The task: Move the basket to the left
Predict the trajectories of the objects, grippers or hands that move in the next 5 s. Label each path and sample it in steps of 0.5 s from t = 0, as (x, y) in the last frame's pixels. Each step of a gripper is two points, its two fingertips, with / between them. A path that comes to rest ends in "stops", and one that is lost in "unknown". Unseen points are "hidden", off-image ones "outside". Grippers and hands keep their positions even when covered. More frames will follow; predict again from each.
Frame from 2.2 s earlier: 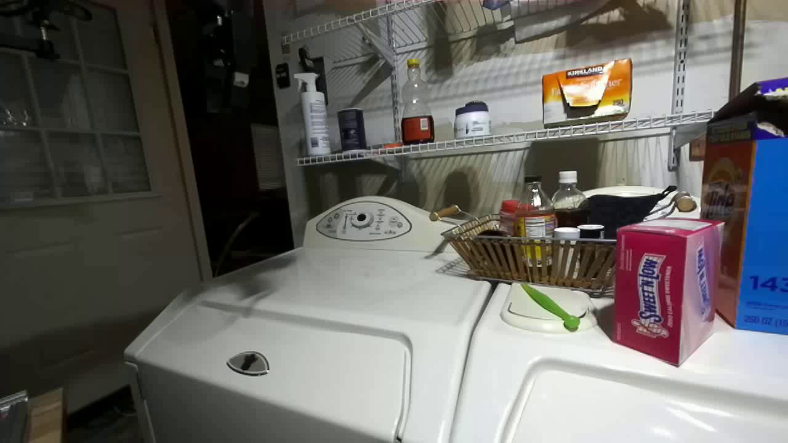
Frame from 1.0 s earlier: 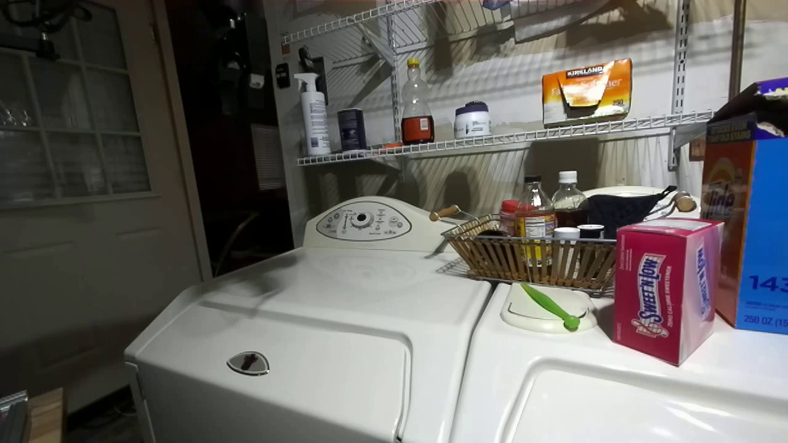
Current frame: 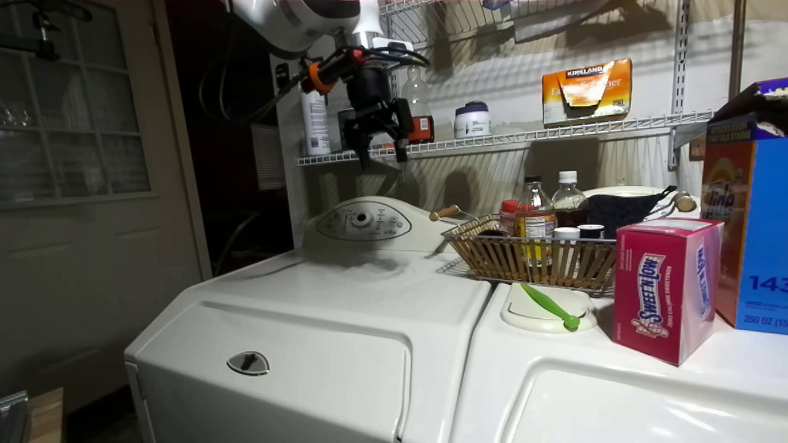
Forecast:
gripper: (402, 162)/(370, 171) (434, 171)/(400, 183) (438, 174)/(407, 187) (441, 176)/(410, 189) (450, 202)/(417, 215) (464, 216)/(430, 230) (468, 224)/(433, 238) (470, 233)/(441, 246) (470, 237)/(449, 247) (465, 242)/(456, 246) (461, 243)/(458, 245)

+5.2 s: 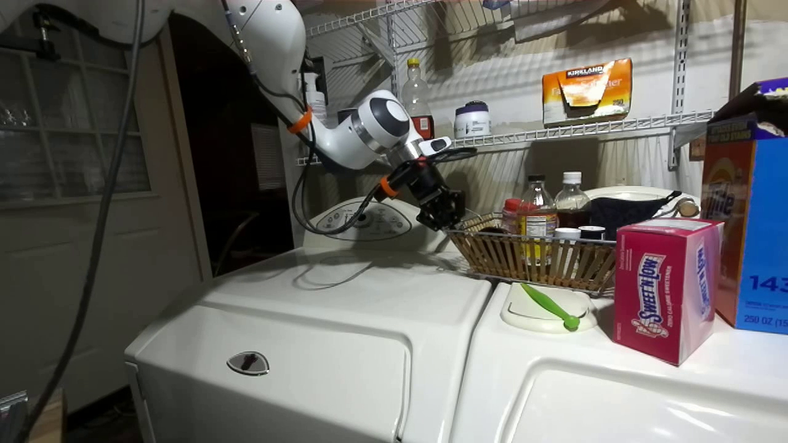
wicker and wire basket with bottles: (553, 249) (547, 248) (533, 247) (498, 245) (462, 241) (419, 233) (390, 241) (380, 245) (380, 245) (374, 247) (360, 244)
gripper: (462, 240)/(458, 242) (460, 236)/(457, 238) (451, 241)/(449, 243) (424, 240)/(422, 242) (391, 236)/(388, 238) (356, 228)/(354, 231) (326, 231)/(324, 233) (317, 232)/(315, 234) (318, 232)/(316, 234) (314, 243)/(312, 245) (304, 240)/(302, 242)

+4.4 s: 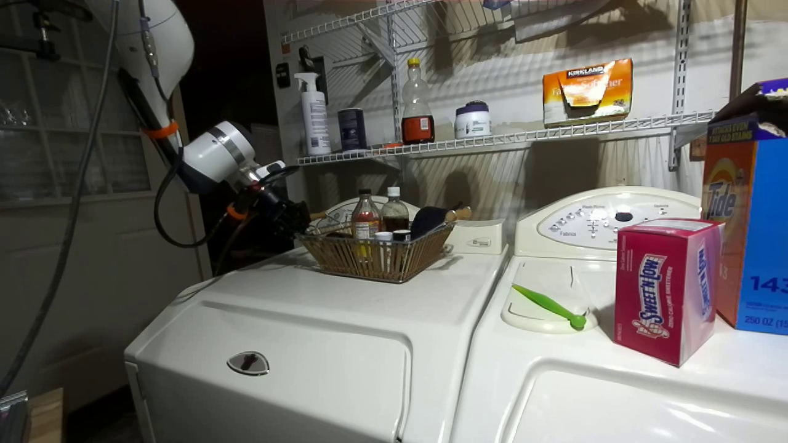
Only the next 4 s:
wicker and wire basket with bottles: (377, 247) (362, 244) (348, 241) (335, 239) stops
gripper: (315, 241)/(313, 243) (307, 240)/(305, 242) (289, 238)/(287, 240) (276, 236)/(275, 238) (266, 233)/(265, 235) (274, 222)/(269, 231) (277, 199)/(266, 219) (258, 182)/(241, 201) (231, 183)/(209, 195)

